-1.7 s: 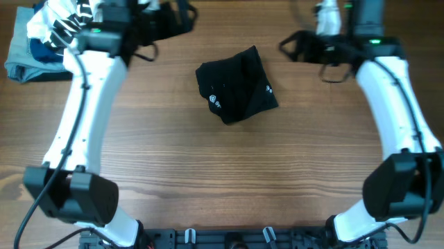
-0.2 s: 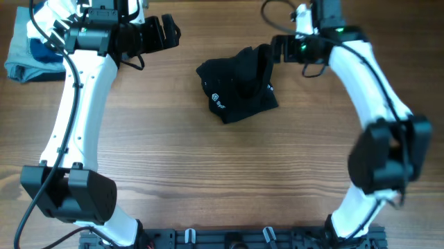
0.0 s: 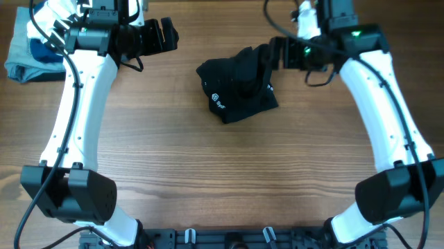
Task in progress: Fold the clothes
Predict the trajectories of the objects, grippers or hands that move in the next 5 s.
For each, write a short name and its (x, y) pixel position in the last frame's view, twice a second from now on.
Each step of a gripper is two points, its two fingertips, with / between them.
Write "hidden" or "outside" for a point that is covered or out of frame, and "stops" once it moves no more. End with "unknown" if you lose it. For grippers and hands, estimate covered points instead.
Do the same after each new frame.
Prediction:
black garment with white logo: (239, 83) (239, 83) (240, 84) (242, 86) (243, 86) (243, 85) (243, 85) (243, 84) (244, 85) (233, 81) (198, 73)
robot's left gripper: (144, 45)/(177, 37) (143, 48)/(176, 41) (143, 48)/(176, 41) (143, 48)/(176, 41) (143, 48)/(176, 41) (143, 48)/(176, 41) (143, 48)/(176, 41) (145, 52)/(178, 45) (220, 74)/(250, 79) (225, 90)/(250, 106) (170, 83)/(197, 96)
robot's right gripper: (261, 61)/(292, 63) (248, 97)/(263, 100) (256, 104)/(256, 104) (285, 104)/(285, 104) (281, 75)/(297, 78) (260, 62)/(270, 62) (261, 44)/(262, 44) (260, 50)/(285, 53) (321, 18)/(351, 28) (320, 20)/(350, 30) (319, 22)/(349, 32)

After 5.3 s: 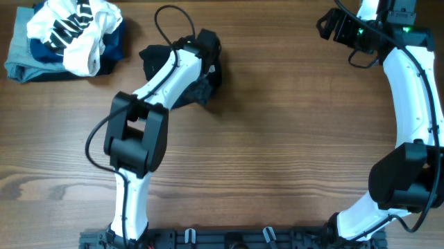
black garment with white logo: (182, 72) (182, 72) (181, 70) (177, 70) (157, 67) (96, 41) (36, 15) (47, 18) (59, 21) (64, 21) (68, 21)
robot's left gripper: (170, 83)/(198, 98) (195, 51)/(227, 51) (186, 72)/(215, 71) (194, 74)/(195, 74) (169, 47)/(171, 47) outside outside (64, 11)/(65, 11) (82, 19)/(116, 27) outside (57, 26)/(86, 13)

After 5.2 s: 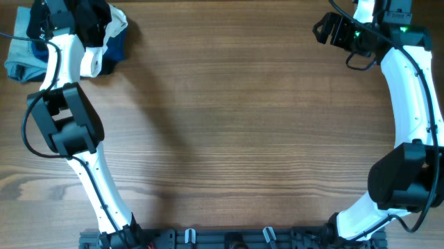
robot's left gripper: (61, 29)/(90, 16) (69, 29)/(100, 15) (88, 67)/(124, 52) (122, 107)/(161, 97) (124, 72)/(163, 82) (124, 115)/(161, 126) (118, 126)/(155, 133) (118, 130)/(155, 135) stops

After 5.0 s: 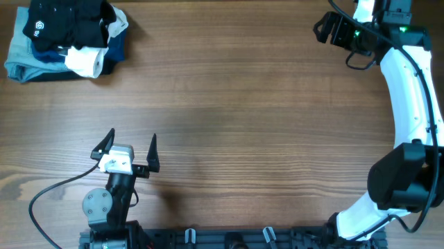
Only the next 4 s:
robot's right gripper: (315, 28)/(345, 37) (312, 42)/(352, 53) (314, 52)/(354, 62) (292, 83)/(332, 67) (291, 130)/(329, 113) (290, 139)/(325, 124) stops

